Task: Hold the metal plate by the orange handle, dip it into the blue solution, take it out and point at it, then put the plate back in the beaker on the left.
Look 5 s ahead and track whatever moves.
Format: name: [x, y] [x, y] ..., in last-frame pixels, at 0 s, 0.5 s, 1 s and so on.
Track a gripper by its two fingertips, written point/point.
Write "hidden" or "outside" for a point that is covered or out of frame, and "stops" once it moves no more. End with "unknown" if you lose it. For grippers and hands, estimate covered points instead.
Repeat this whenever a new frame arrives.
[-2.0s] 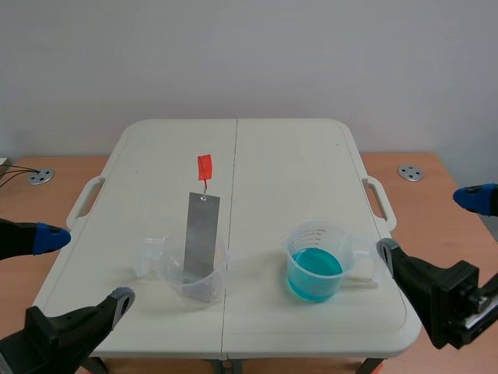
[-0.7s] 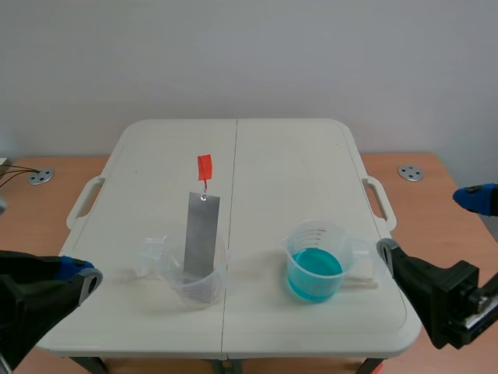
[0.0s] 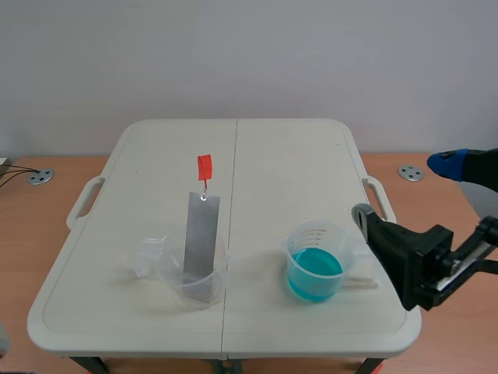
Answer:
metal plate with orange handle: [201, 236] [201, 236] [201, 236] [201, 236] [201, 236] [201, 236] [200, 236] [196, 235] [190, 236] [179, 230] [165, 213]
robot's right gripper: [370, 207]/[440, 166] [311, 189]/[373, 155] [266, 167]/[324, 145] [225, 160]/[279, 144] [188, 165]/[240, 154] [163, 178]/[215, 168] [169, 184]/[203, 177] [180, 167]/[191, 166] [172, 170]/[173, 170] [160, 168]/[161, 168] [137, 161]/[137, 161]

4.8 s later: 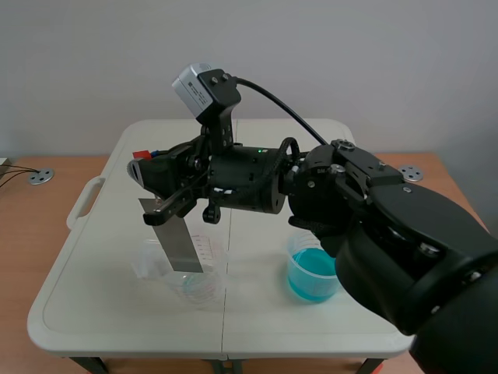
metal plate with orange handle: [169, 221] [158, 201] [172, 163] [236, 148] [303, 140] [355, 134] [355, 134] [354, 134] [353, 135] [352, 136] [346, 145]
robot's left gripper: outside outside outside outside outside [115, 223]/[115, 223] [220, 212]/[220, 212] [266, 206]/[266, 206] [277, 197]/[277, 197] [268, 187]/[268, 187] [81, 172]/[81, 172]
robot's right gripper: [140, 166]/[140, 166] [127, 139]/[128, 139] [136, 83]/[136, 82] [210, 57]/[211, 56] [323, 40]/[324, 39] [358, 46]/[359, 45] [358, 46]/[359, 45] [358, 46]/[359, 45] [358, 46]/[359, 45] [358, 46]/[358, 45] [348, 60]/[348, 59]

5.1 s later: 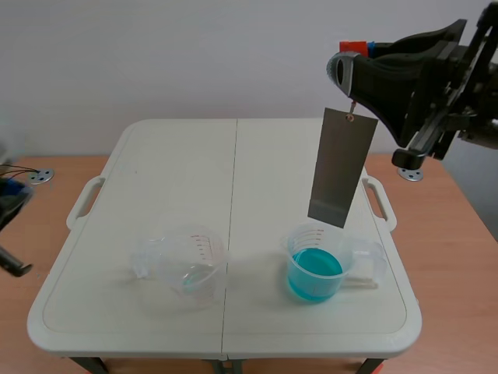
metal plate with orange handle: [342, 149] [339, 190] [329, 223] [329, 228] [329, 228] [329, 228] [328, 223] [326, 206] [328, 174] [329, 153] [327, 143]
robot's left gripper: [31, 192]/[31, 192] outside outside outside outside outside outside outside outside outside [59, 238]/[59, 238]
robot's right gripper: [344, 64]/[344, 64] [341, 120]/[342, 120] [329, 167]/[329, 166] [332, 173]/[332, 173] [332, 173]/[332, 173] [332, 173]/[332, 173] [331, 170]/[331, 170] [322, 146]/[323, 146] [330, 103]/[330, 103] [330, 53]/[331, 52] [324, 37]/[325, 36]

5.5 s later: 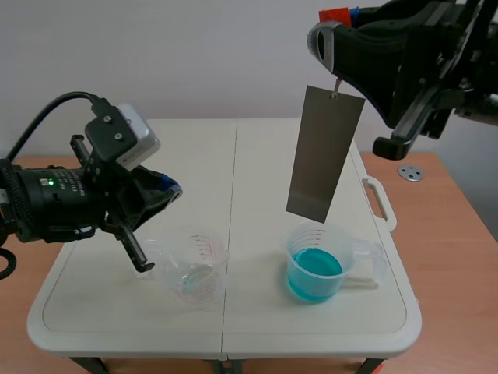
metal plate with orange handle: [324, 132] [325, 132] [326, 132] [326, 131] [324, 130] [276, 125] [217, 119] [170, 131] [153, 151] [152, 153] [160, 183]
robot's left gripper: [176, 192]/[176, 192] [238, 203]/[238, 203] [243, 204]/[243, 204] [235, 193]/[235, 193] [100, 180]/[100, 180] outside outside outside outside outside outside
robot's right gripper: [324, 37]/[325, 36] [324, 37]/[325, 36] [324, 37]/[325, 36] [324, 36]/[325, 36] [324, 31]/[324, 31] [261, 25]/[262, 24] outside [138, 43]/[139, 42] [112, 68]/[113, 68] [110, 72]/[111, 72] [129, 94]/[130, 94]

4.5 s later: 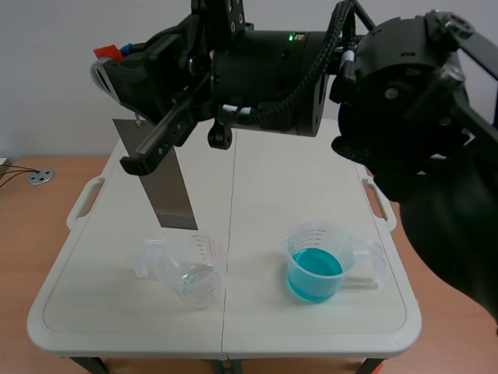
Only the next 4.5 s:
metal plate with orange handle: [152, 153] [160, 183] [169, 212] [178, 237] [184, 242] [188, 236] [195, 235] stops
robot's left gripper: outside outside outside outside outside outside outside outside outside/[76, 243] [42, 208]/[111, 256]
robot's right gripper: [110, 72]/[111, 72] [129, 94]/[130, 94] [137, 152]/[138, 151] [156, 185]/[157, 185] [157, 192]/[160, 190] [153, 172]/[191, 153] [175, 151]/[229, 128] [229, 130]/[289, 101] [293, 189]/[360, 142] [311, 254]/[385, 192]

